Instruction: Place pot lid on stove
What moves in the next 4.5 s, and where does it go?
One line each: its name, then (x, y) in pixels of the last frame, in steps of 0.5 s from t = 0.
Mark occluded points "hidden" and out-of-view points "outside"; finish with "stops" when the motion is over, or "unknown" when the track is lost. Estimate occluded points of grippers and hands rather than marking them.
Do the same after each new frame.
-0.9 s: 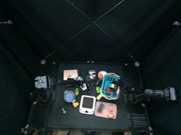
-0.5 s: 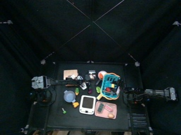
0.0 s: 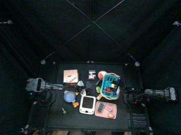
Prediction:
dark pot lid: (88, 85) (89, 98) (90, 100) (91, 101) stops
robot's left gripper: (87, 89) (87, 99) (88, 101) (88, 102) (88, 103) (88, 104) (89, 103) stops

